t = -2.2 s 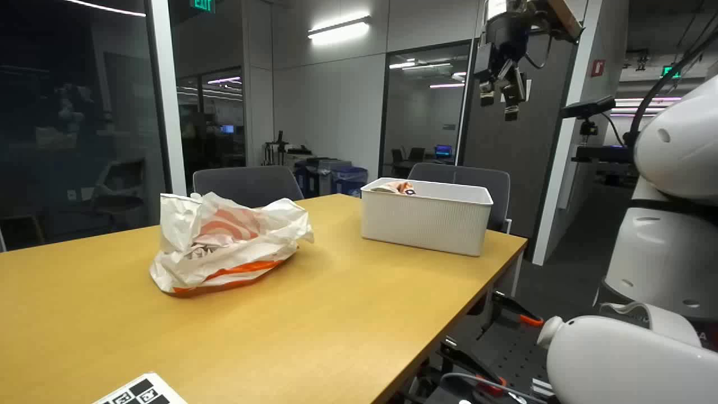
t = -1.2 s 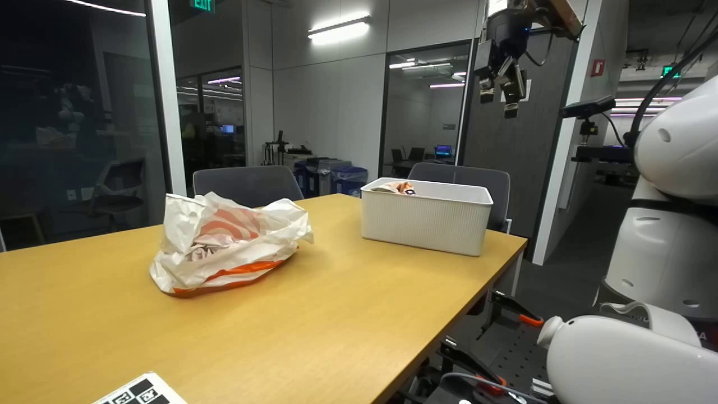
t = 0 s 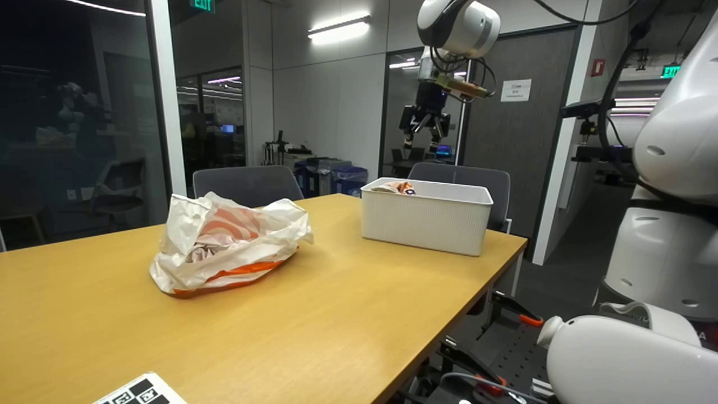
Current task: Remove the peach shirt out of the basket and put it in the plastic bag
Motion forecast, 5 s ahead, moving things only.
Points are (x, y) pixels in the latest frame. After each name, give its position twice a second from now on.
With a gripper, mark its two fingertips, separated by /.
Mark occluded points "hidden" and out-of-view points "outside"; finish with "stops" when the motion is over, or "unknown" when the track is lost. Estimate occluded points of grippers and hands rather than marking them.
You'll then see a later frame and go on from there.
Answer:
peach printed shirt: (399, 195) (399, 195) (399, 195) (399, 195) (399, 195) (400, 192) (407, 183) (422, 175) (437, 168) (452, 157) (450, 143)
gripper: (433, 152)/(410, 150) (422, 162)/(400, 162) (421, 173)/(399, 174) (419, 180)/(397, 181) (414, 189)/(404, 189) (412, 189)/(411, 189) (419, 152)/(419, 152) (441, 117)/(440, 117) (450, 125)/(449, 125) (463, 96)/(462, 96) (453, 71)/(452, 71)

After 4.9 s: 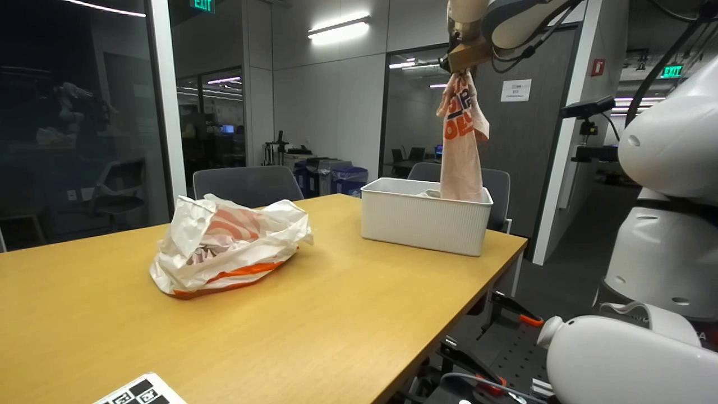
peach printed shirt: (461, 144) (419, 143) (415, 167) (414, 193) (409, 233) (404, 270) (404, 275) (403, 275) (402, 281) (404, 287) (405, 288)
gripper: (461, 75)/(460, 76) (424, 74)/(423, 74) (413, 100)/(412, 100) (420, 122)/(419, 122) (405, 170)/(405, 170) (404, 212)/(404, 212) (403, 227)/(402, 229) (402, 230)/(398, 231) (394, 249)/(392, 252) (397, 283)/(393, 295) (396, 294)/(391, 304)

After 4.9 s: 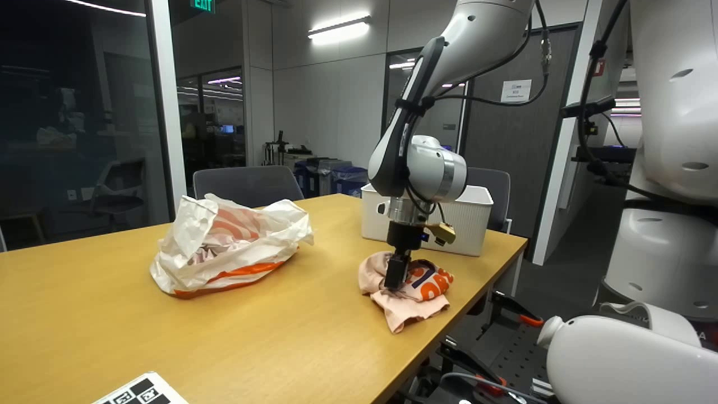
peach printed shirt: (405, 288) (402, 284) (384, 260) (356, 214) (322, 179) (289, 171) (268, 180) (268, 208) (254, 230) (230, 231) (233, 234)
gripper: (396, 294)/(392, 304) (393, 294)/(391, 297) (382, 272)/(381, 273) (347, 212)/(347, 212) (314, 175)/(314, 175) (281, 173)/(281, 174) (258, 180)/(258, 180) (272, 212)/(272, 213) (259, 242)/(259, 243) (229, 240)/(229, 240) (234, 239)/(235, 243)

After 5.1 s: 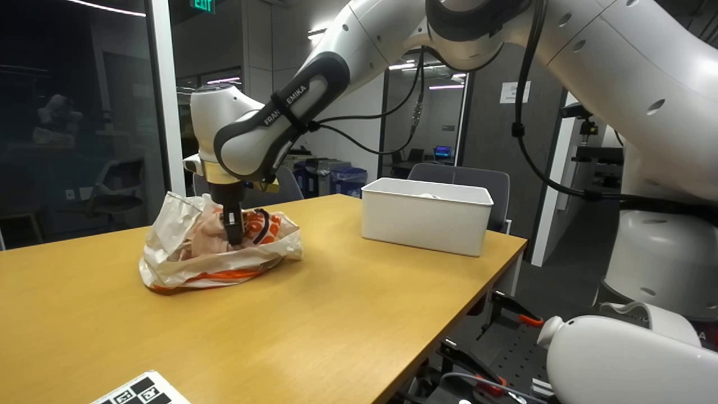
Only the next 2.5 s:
gripper: (236, 237)/(237, 244) (243, 230)/(243, 245) (246, 204)/(247, 216) (275, 186)/(268, 198) (309, 161)/(289, 169) (349, 126)/(318, 126)

